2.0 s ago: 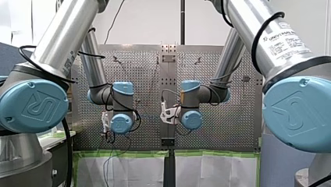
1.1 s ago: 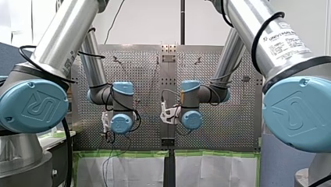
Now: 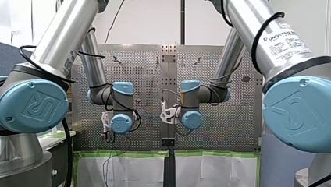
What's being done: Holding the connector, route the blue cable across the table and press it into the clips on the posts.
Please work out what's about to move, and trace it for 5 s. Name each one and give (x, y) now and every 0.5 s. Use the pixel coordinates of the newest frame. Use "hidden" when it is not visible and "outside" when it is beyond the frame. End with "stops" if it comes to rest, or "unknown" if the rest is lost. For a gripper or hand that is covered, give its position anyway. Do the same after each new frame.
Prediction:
thin blue cable with connector: (117, 153) (117, 153) (117, 153) (117, 153) (117, 153) (117, 153) (117, 154) (117, 153) (116, 152) (116, 147) (113, 142)
robot's left gripper: (135, 113) (135, 113) (135, 113) (135, 113) (135, 113) (135, 113) (134, 114) (133, 116) (134, 112) (127, 101) (121, 84)
robot's right gripper: (177, 111) (177, 111) (177, 111) (177, 111) (177, 111) (177, 111) (175, 114) (176, 129) (172, 118) (163, 95) (158, 85)

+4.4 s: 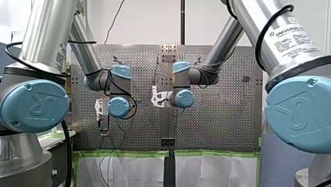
thin blue cable with connector: (117, 148) (114, 143) (110, 137) (107, 132) (105, 126) (103, 121) (101, 115) (102, 112) (102, 111) (102, 109) (103, 108)
robot's left gripper: (128, 103) (123, 88) (114, 76) (116, 77) (111, 71) (108, 66) (110, 63) (108, 59) (107, 59) (107, 57) (107, 60)
robot's right gripper: (165, 100) (158, 86) (155, 82) (148, 81) (146, 70) (143, 69) (141, 69) (139, 66) (138, 61) (137, 55) (134, 49)

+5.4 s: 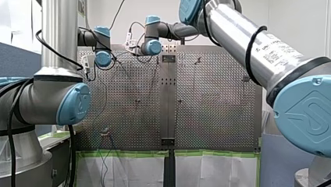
robot's left gripper: (107, 59) (106, 61) (106, 62) (104, 64) (101, 65) (103, 68) (110, 60) (119, 58) (123, 58) (126, 59) (126, 59)
robot's right gripper: (134, 52) (134, 55) (137, 55) (139, 58) (141, 60) (141, 61) stops

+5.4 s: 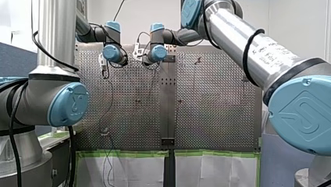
thin blue cable with connector: (110, 109) (109, 113) (108, 117) (107, 123) (107, 127) (107, 127) (107, 126) (107, 125) (107, 124) (108, 123) (109, 121)
robot's left gripper: (126, 60) (123, 65) (121, 73) (123, 86) (125, 94) (126, 100) (126, 102) (127, 100) (128, 101) (128, 102) (126, 99)
robot's right gripper: (144, 62) (144, 65) (145, 73) (146, 86) (147, 98) (151, 104) (151, 102) (149, 100) (152, 99) (157, 102) (161, 100)

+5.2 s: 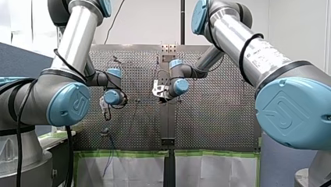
thin blue cable with connector: (109, 120) (110, 120) (111, 119) (112, 118) (114, 115) (114, 114) (114, 112) stops
robot's left gripper: (126, 99) (127, 102) (125, 104) (132, 97) (145, 88) (147, 95) (149, 98) stops
robot's right gripper: (161, 99) (162, 100) (164, 100) (165, 98) (166, 98) (167, 97) (167, 97) (167, 97) (166, 97) (166, 97) (166, 93)

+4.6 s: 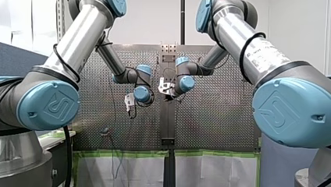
thin blue cable with connector: (115, 111) (115, 110) (115, 107) (116, 103) (116, 99) stops
robot's left gripper: (149, 99) (149, 97) (148, 86) (149, 72) (151, 59) (153, 60) (151, 58) (150, 60) (150, 61) (150, 59) (150, 63)
robot's right gripper: (166, 97) (167, 91) (171, 81) (174, 75) (174, 59) (175, 53) (174, 55) (173, 61) (172, 59) (173, 57) (174, 57)

